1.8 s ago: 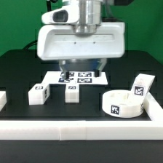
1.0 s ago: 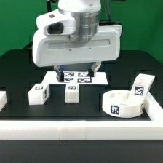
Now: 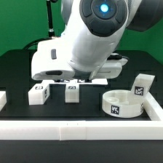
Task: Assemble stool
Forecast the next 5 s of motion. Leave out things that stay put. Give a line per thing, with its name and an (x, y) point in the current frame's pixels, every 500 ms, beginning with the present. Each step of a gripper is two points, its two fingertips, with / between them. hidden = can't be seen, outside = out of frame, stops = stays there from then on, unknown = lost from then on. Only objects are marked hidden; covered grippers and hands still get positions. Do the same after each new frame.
white stool leg: (72, 92) (72, 92) (72, 92) (72, 92) (82, 76) (85, 74) (90, 68) (90, 70) (97, 64) (102, 71) (109, 75)
gripper: (59, 81)/(84, 80) (55, 86)/(80, 87) (59, 89)/(83, 91) (64, 90)/(77, 91) (74, 75)/(86, 76) (76, 71)/(89, 72) (81, 67)/(95, 67) (81, 69)/(95, 69) (86, 62)/(101, 63) (97, 70)/(111, 71) (99, 74)/(114, 74)

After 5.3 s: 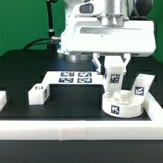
white stool leg: (114, 76) (116, 80) (116, 82) (116, 83) (115, 83) (114, 83) stops
gripper: (104, 74)/(119, 74) (106, 77)/(121, 78) (107, 81)/(121, 81) (107, 82)/(121, 82) (100, 78)/(125, 78) (98, 65)/(126, 65) (98, 66)/(126, 66) (101, 67)/(129, 65) (101, 66)/(130, 66) (100, 66)/(126, 68) (99, 71)/(125, 73)

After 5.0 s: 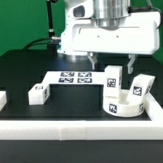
white stool leg: (113, 83) (112, 83) (112, 83) (116, 85) (117, 86) stops
gripper: (99, 71)/(125, 73) (103, 74)/(120, 75) (105, 74)/(118, 75) (112, 74)/(117, 77) (118, 76)/(113, 79) (120, 73)/(111, 79) (118, 66)/(123, 69) (114, 69)/(137, 69) (106, 72)/(136, 69) (104, 76)/(129, 71) (105, 80)/(124, 75)

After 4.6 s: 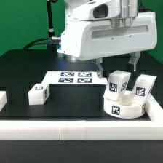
white stool leg: (117, 86) (117, 87) (118, 88) (122, 89) (127, 90) (128, 91) stops
white stool leg: (142, 89) (142, 89) (143, 88) (142, 87) (141, 86) stops
gripper: (104, 77)/(128, 72) (105, 80)/(124, 75) (108, 78)/(121, 76) (113, 79)/(128, 79) (129, 81)/(139, 82) (131, 81)/(137, 83) (122, 68)/(138, 68) (116, 72)/(145, 70) (115, 78)/(146, 74) (125, 81)/(144, 75) (127, 83)/(135, 76)

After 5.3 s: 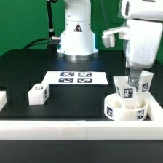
white stool leg: (126, 92) (125, 93) (124, 93) (124, 93) (124, 95) (126, 96) (133, 97) (139, 98) (144, 98) (149, 99) (150, 99)
round white stool seat: (126, 107) (125, 107) (124, 107) (124, 107) (124, 108) (124, 110) (127, 111) (128, 112) (130, 113) (130, 114) (130, 115)
white stool leg: (141, 86) (140, 86) (139, 86) (139, 86) (139, 87) (138, 88) (138, 88) (137, 89) (134, 89) (130, 90) (127, 90)
gripper: (133, 84)/(130, 76) (134, 84)/(128, 76) (134, 79)/(128, 72) (127, 87)/(123, 78) (125, 90)/(124, 83) (123, 89)/(124, 84) (126, 87)/(138, 86) (130, 86)/(146, 87) (138, 86)/(154, 88) (149, 87)/(157, 90) (155, 87)/(154, 92)

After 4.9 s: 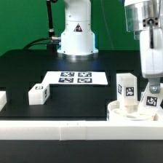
gripper: (155, 87)/(155, 92) (156, 88)/(152, 92) (145, 68)/(144, 73) (135, 64)/(136, 68) (97, 65)/(105, 67) (82, 68)/(96, 69) (71, 71)/(98, 72) (51, 76)/(78, 77) (28, 83)/(55, 83) (23, 86)/(48, 85) (27, 90)/(52, 90)

